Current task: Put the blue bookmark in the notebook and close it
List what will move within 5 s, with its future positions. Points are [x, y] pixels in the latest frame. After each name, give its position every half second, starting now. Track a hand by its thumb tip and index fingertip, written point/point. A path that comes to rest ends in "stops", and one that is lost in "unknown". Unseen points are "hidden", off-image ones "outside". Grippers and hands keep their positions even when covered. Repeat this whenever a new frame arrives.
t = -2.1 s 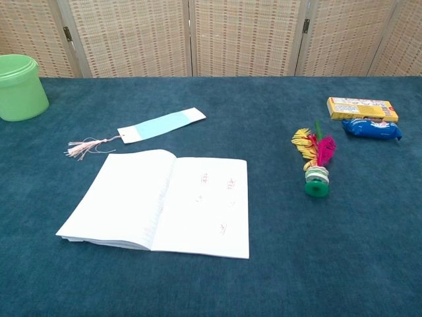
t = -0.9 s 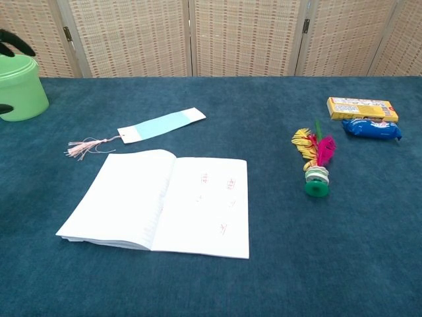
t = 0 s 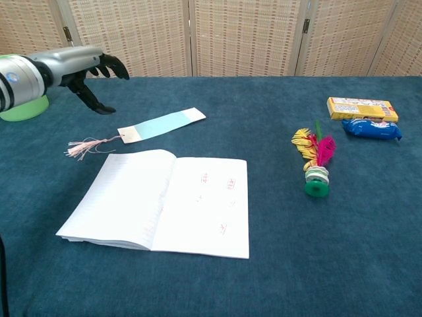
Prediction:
blue bookmark with pink tassel: [160, 126] [160, 126] [160, 126] [160, 126] [160, 126] [165, 127] [177, 132] [187, 136] stops
five-fingered robot hand: [114, 110]/[128, 78] [125, 121]/[136, 100] [135, 115]/[147, 109] [149, 117]/[155, 110] [150, 120]/[152, 114] [155, 126]/[158, 120] [165, 129]/[173, 120] [169, 129]/[183, 113] [163, 145]/[180, 110] [160, 147]/[180, 112] [163, 157]/[187, 123]

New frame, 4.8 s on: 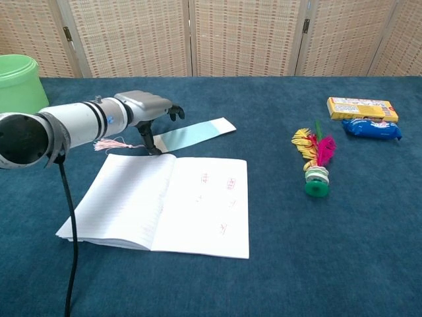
white lined notebook: [162, 204] [162, 204] [162, 204] [163, 216] [161, 225] stops
five-fingered robot hand: [160, 153]/[183, 118] [166, 164]/[193, 130] [172, 174]/[179, 150] [175, 188]/[180, 166] [168, 186]/[174, 164] [154, 156]/[173, 123] [155, 154]/[172, 120] [158, 156]/[171, 123] [160, 156]/[170, 125] [160, 156]/[168, 130] [160, 156]/[165, 134]

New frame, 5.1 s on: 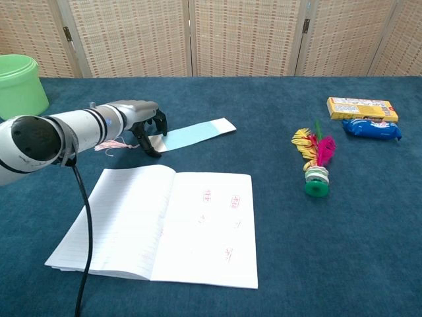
blue bookmark with pink tassel: [187, 136] [186, 139] [186, 139] [186, 139] [186, 139] [193, 143] [194, 144] [193, 143] [191, 143] [185, 139] [182, 129]
five-fingered robot hand: [160, 156]/[165, 135] [143, 155]/[149, 138] [153, 151]/[164, 126] [170, 151]/[182, 120] [170, 153]/[181, 124] [177, 160]/[189, 134] [178, 160]/[188, 136] [176, 157]/[185, 138] [175, 156]/[182, 139] [167, 147]/[175, 132] [164, 137]/[172, 122]

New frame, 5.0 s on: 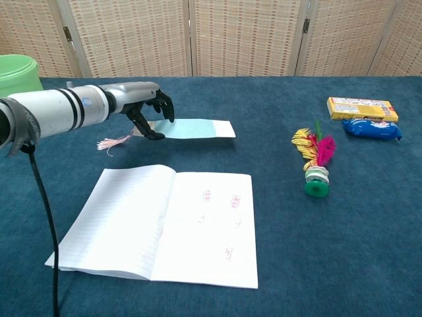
blue bookmark with pink tassel: [182, 129] [200, 141] [217, 177] [230, 222] [218, 213] [209, 209] [209, 209] [209, 209] [209, 209] [206, 215] [193, 223]
five-fingered robot hand: [164, 137]/[172, 122] [170, 147]/[185, 130] [180, 178]/[202, 161] [187, 212]/[217, 198] [181, 205]/[208, 192] [167, 184]/[206, 160] [205, 183]/[210, 176] [235, 197]/[232, 188] [245, 209]/[239, 199] [244, 222]/[236, 211] [227, 236]/[222, 223]

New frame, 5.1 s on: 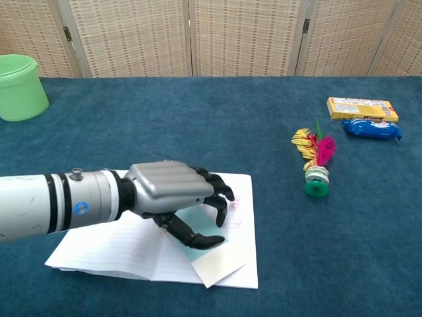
blue bookmark with pink tassel: [191, 225] [181, 227] [167, 221] [164, 220] [164, 220] [167, 220] [172, 221] [176, 221] stops
five-fingered robot hand: [224, 239]/[219, 226] [208, 244]/[206, 229] [183, 233]/[183, 220] [155, 195]/[155, 187] [127, 178]/[128, 174] [128, 182]/[128, 177] [150, 187]/[148, 181] [168, 192]/[164, 186] [182, 199]/[177, 191] [180, 192]/[175, 186] [160, 176]/[156, 171]

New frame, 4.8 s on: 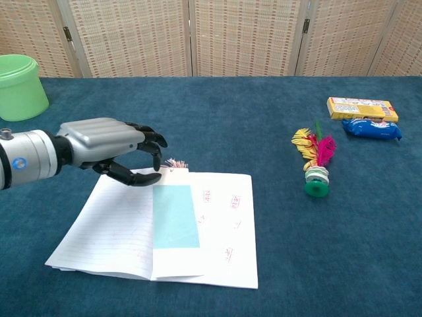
blue bookmark with pink tassel: [176, 221] [177, 221] [179, 220] [179, 220] [179, 225] [181, 231] stops
five-fingered robot hand: [161, 175]/[157, 170] [159, 178]/[154, 173] [174, 178]/[167, 174] [179, 166]/[171, 163] [186, 173]/[177, 168] [196, 173]/[187, 168] [166, 181]/[188, 157] [133, 217]/[190, 171] [131, 283]/[209, 227] [163, 301]/[236, 246] [174, 296]/[241, 242]

